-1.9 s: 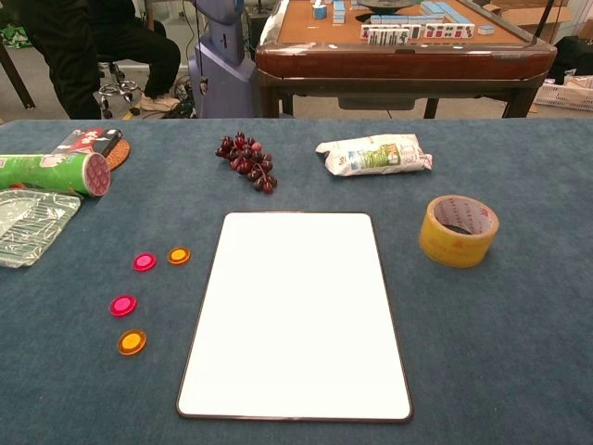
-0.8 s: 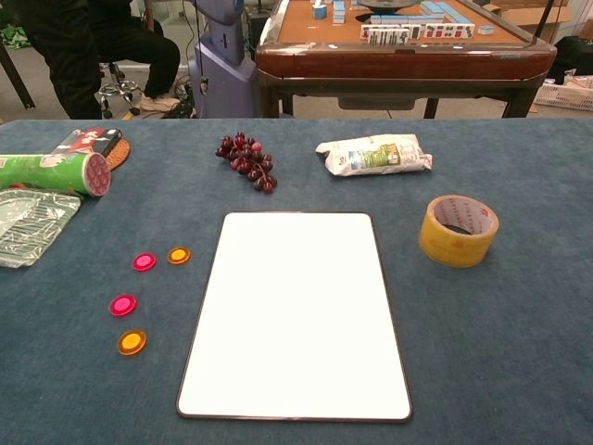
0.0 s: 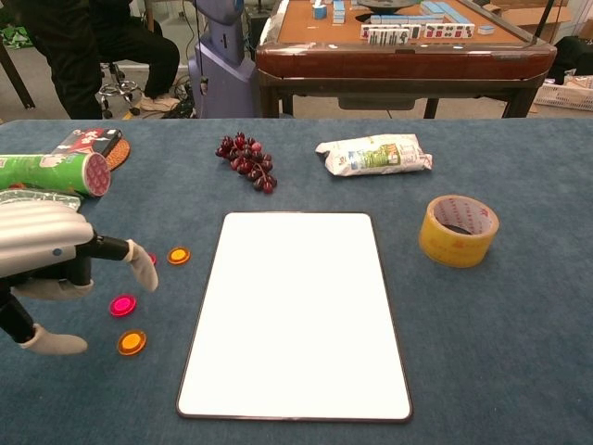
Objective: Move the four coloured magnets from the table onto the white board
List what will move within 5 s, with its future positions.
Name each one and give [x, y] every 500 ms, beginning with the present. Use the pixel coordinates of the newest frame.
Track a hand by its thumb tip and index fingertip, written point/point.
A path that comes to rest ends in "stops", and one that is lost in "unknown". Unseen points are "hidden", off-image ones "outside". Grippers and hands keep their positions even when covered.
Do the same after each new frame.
orange round magnet: [132, 342] [132, 342] [132, 342] [132, 342] [132, 342] [132, 342] [132, 342] [132, 342] [136, 339] [156, 317] [208, 293]
white robot hand: [84, 347]/[152, 288] [92, 359]/[153, 306] [100, 371]/[154, 321] [106, 367]/[155, 321] [116, 355]/[155, 322] [117, 359]/[152, 328] [119, 358]/[150, 332] [120, 353]/[149, 333] [125, 349]/[153, 330] [145, 328]/[172, 309] [194, 302]/[226, 277]

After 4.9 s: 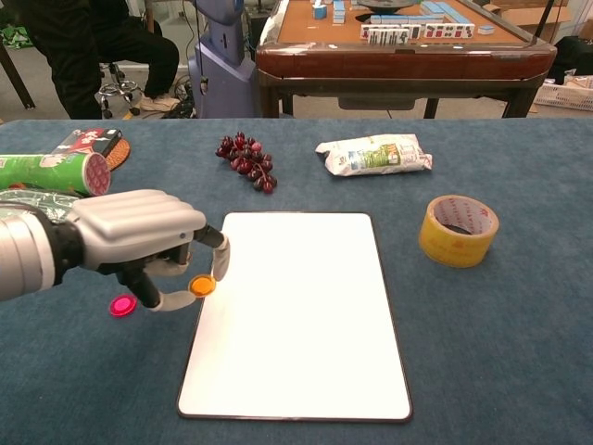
orange round magnet: [202, 286] [234, 321] stops
white robot hand: [193, 296]/[217, 278] [201, 329]/[265, 273] [180, 303]/[225, 261] [163, 280]/[190, 250] [159, 267]/[177, 242] [162, 266]/[178, 241] [164, 267]/[179, 242] [166, 267]/[180, 244] [174, 266]/[187, 243] [175, 266]/[186, 245] [175, 268]/[184, 247]

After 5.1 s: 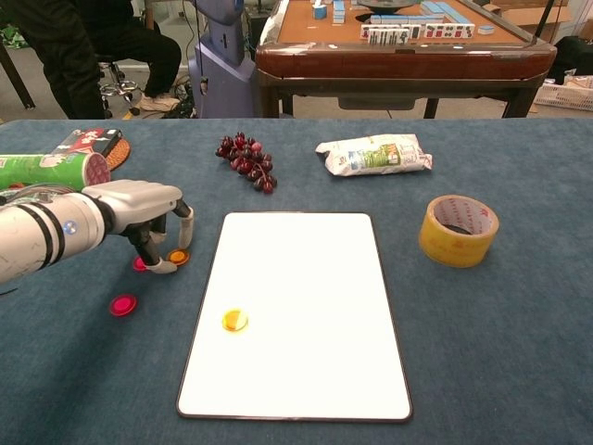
orange round magnet: [178, 257] [180, 254] [191, 254] [210, 267] [230, 278] [237, 289] stops
white robot hand: [175, 268]/[183, 248] [177, 265]/[186, 245] [187, 266]/[197, 245] [207, 280]/[219, 257] [224, 292]/[238, 268] [225, 292]/[252, 256] [194, 289]/[218, 258] [160, 277]/[183, 248] [151, 275]/[170, 248] [142, 272]/[159, 248] [137, 274]/[154, 250]

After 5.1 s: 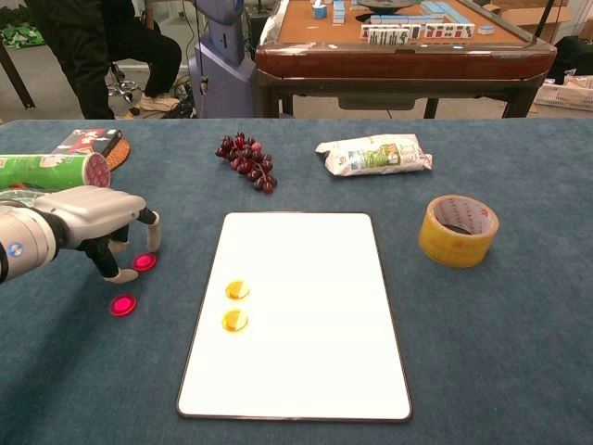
pink round magnet: [144, 262] [144, 264] [147, 266] [162, 256] [197, 249] [238, 248] [263, 249] [274, 266] stops
white robot hand: [136, 274]/[153, 250] [137, 275]/[150, 253] [140, 275]/[153, 254] [156, 266]/[168, 245] [192, 261]/[203, 238] [232, 260]/[243, 237] [256, 260]/[267, 237] [255, 264]/[280, 219] [206, 268]/[236, 225] [163, 287]/[197, 243] [138, 313]/[174, 269]

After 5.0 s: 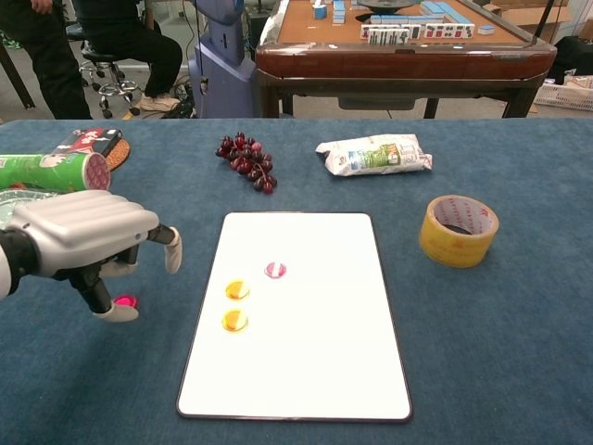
pink round magnet: [122, 305] [122, 305] [122, 305] [122, 305] [122, 305] [123, 307] [123, 307] [123, 307] [128, 303] [164, 265] [214, 255]
white robot hand: [136, 314]/[172, 271] [123, 326]/[156, 284] [116, 327]/[146, 290] [115, 320]/[139, 291] [113, 319]/[135, 293] [109, 320]/[130, 294] [113, 319]/[133, 294] [114, 319]/[133, 295] [119, 315]/[137, 291] [156, 277]/[171, 253] [205, 267]/[221, 243]

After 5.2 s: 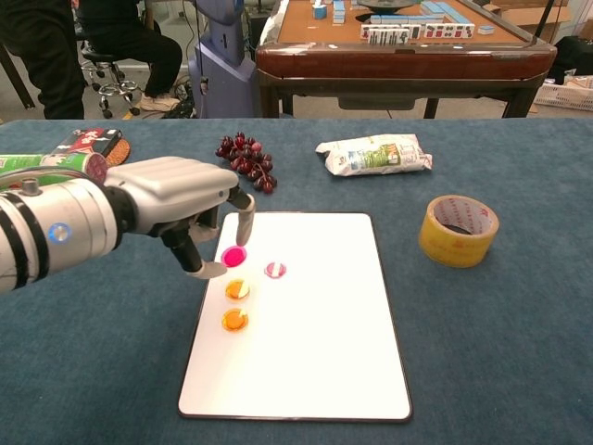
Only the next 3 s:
pink round magnet: [233, 256] [271, 268] [287, 281] [292, 305] stops
white robot hand: [224, 269]/[241, 244] [262, 280]/[279, 255] [277, 288]/[297, 261] [267, 289]/[296, 255] [221, 277]/[255, 236] [67, 261]/[116, 206] outside

